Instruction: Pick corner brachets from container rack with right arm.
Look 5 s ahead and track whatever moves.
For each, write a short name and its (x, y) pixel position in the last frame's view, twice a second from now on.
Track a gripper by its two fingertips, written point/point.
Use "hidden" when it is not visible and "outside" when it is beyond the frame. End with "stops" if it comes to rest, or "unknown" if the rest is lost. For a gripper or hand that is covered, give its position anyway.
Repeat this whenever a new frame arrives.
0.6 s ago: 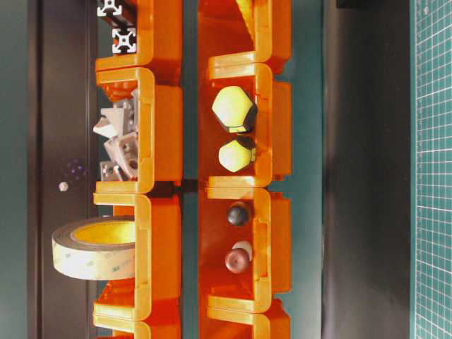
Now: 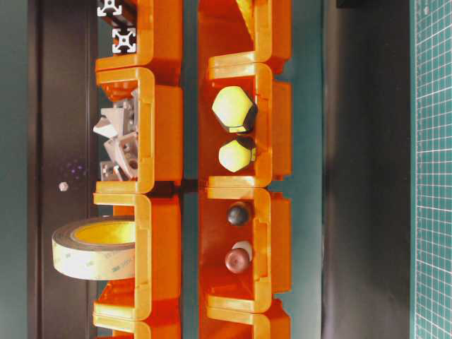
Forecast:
silver metal corner bracket: (108, 127) (108, 127) (108, 127) (108, 127) (108, 127) (110, 129) (107, 132) (82, 133) (46, 132) (9, 130) hidden
black robot gripper: outside outside (20, 55)/(20, 51) (61, 112)/(61, 107) (93, 126)/(92, 116) (118, 131)/(114, 119) (117, 139)/(115, 127) (91, 143)/(91, 132) (55, 141)/(56, 132) (19, 139)/(20, 131) (5, 35)/(7, 29)

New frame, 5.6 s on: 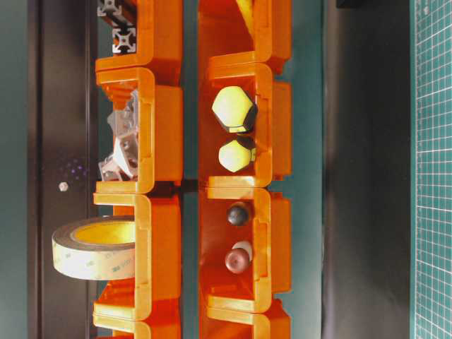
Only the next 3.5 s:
silver metal corner bracket: hidden hidden (428, 144) (427, 165) hidden hidden hidden hidden
black robot gripper: outside outside (451, 127)/(449, 142) (451, 149)/(449, 163) (451, 146)/(435, 176) (431, 131)/(388, 172) (366, 96)/(306, 141) (316, 71)/(268, 126)

